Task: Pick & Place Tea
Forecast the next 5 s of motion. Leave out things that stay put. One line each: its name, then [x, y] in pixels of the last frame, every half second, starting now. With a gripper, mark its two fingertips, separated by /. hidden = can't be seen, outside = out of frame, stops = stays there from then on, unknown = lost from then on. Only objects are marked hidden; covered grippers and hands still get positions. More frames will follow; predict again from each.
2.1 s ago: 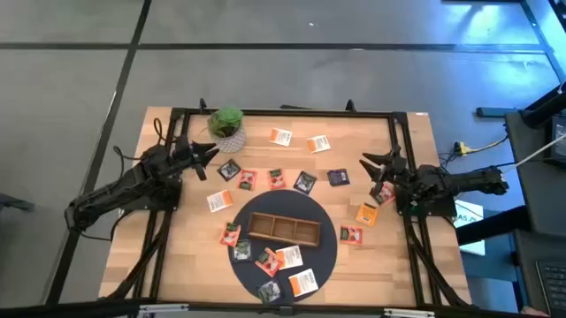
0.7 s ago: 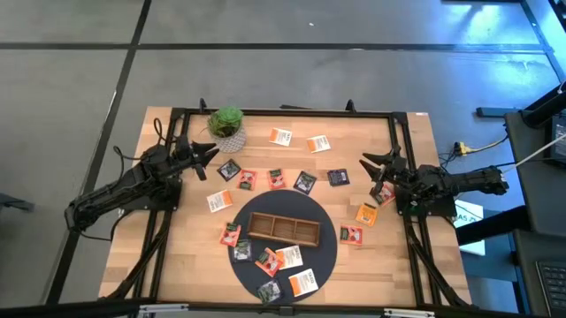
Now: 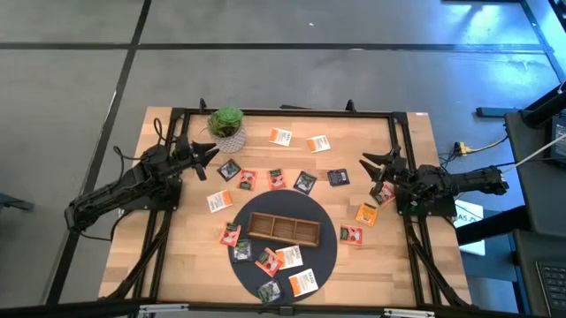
robot's left gripper: [217, 145]/[220, 150] [217, 145]/[220, 150] [217, 145]/[220, 150] [214, 138]/[215, 141] [207, 136]/[206, 141] [249, 165]/[247, 172] [285, 235]/[282, 244] [291, 274]/[290, 277] [299, 283]/[299, 283] [298, 285]/[298, 285] [296, 287]/[296, 287]
robot's right gripper: [360, 160]/[363, 154] [360, 159]/[363, 154] [366, 149]/[368, 148] [369, 154]/[368, 147] [371, 156]/[369, 147] [370, 153]/[370, 145] [356, 194]/[352, 184] [335, 253]/[338, 242] [320, 282]/[323, 270] [313, 291]/[317, 280] [312, 290]/[318, 277]

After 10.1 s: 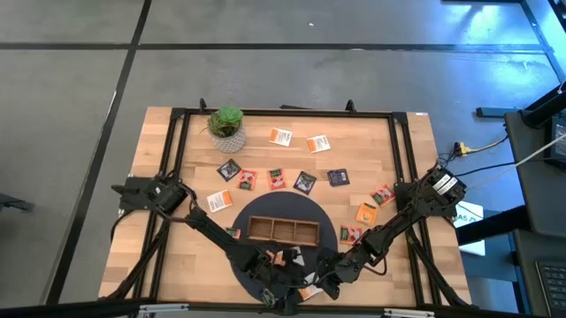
white and orange tea packet: [310, 285] [310, 253] [311, 229] hidden hidden hidden hidden hidden hidden hidden [307, 225]
robot's left gripper: [306, 287]/[306, 287] [297, 253]/[297, 254] [269, 236]/[269, 236] [263, 225]/[263, 225] [258, 230]/[258, 230] [261, 222]/[261, 222] stops
robot's right gripper: [316, 287]/[316, 287] [320, 256]/[320, 255] [317, 223]/[317, 223] [315, 222]/[315, 222] [313, 224]/[313, 224] [314, 225]/[314, 225] [313, 225]/[313, 225] [313, 225]/[313, 225] [312, 227]/[312, 226] [312, 229]/[313, 223] [310, 217]/[311, 210]

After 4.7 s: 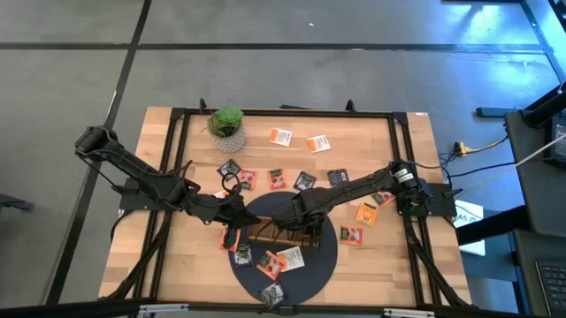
robot's left gripper: [261, 222]/[261, 222] [264, 222]/[264, 222] [265, 224]/[265, 224] [265, 225]/[265, 225] [265, 225]/[265, 225] [266, 219]/[266, 219] [264, 232]/[264, 232] [275, 247]/[275, 247] [283, 268]/[283, 268] [281, 266]/[281, 266] [283, 261]/[283, 261]
robot's right gripper: [314, 228]/[315, 221] [298, 211]/[300, 203] [279, 225]/[280, 217] [276, 234]/[276, 225] [280, 234]/[280, 226] [305, 217]/[307, 210] [316, 225]/[317, 220] [320, 239]/[320, 234] [316, 270]/[316, 265] [308, 272]/[309, 265] [301, 285]/[302, 274]

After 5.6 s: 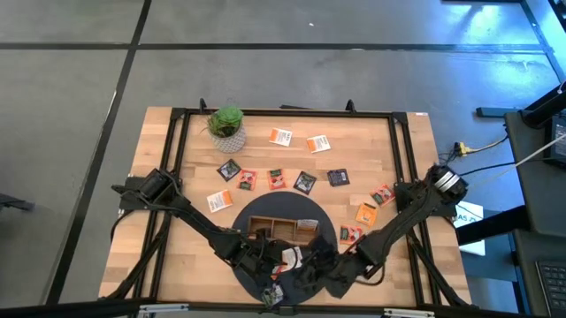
white and orange tea packet: [290, 259] [292, 258] [292, 258] [292, 258] [292, 258] [292, 258] [292, 258] [292, 259] [292, 260] [298, 253] [311, 238]
robot's right gripper: [291, 274]/[300, 263] [296, 269]/[309, 261] [296, 269]/[308, 262] [297, 265]/[310, 258] [292, 268]/[305, 261] [291, 269]/[301, 264] [292, 265]/[298, 261] [295, 264]/[298, 262] [298, 263]/[298, 263] [307, 255]/[307, 255] [313, 230]/[314, 230]

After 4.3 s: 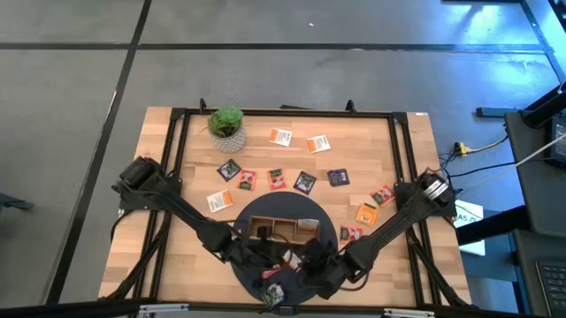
white and orange tea packet: [293, 259] [306, 244] [309, 237] [309, 237] [309, 236] [308, 232] [308, 228] stops
robot's left gripper: [284, 261]/[284, 262] [284, 260]/[284, 261] [285, 260]/[285, 260] [285, 259]/[285, 259] [285, 259]/[285, 259] [285, 259]/[285, 260] [266, 268]/[266, 269] [267, 275]/[267, 275] stops
robot's right gripper: [298, 265]/[298, 265] [316, 234]/[316, 233] [312, 228]/[313, 228] [313, 226]/[313, 226] [314, 227]/[314, 225] [314, 224]/[315, 221] [293, 243]/[294, 240] [283, 255]/[284, 252] [282, 264]/[283, 261] [280, 268]/[282, 265] [274, 268]/[279, 261]

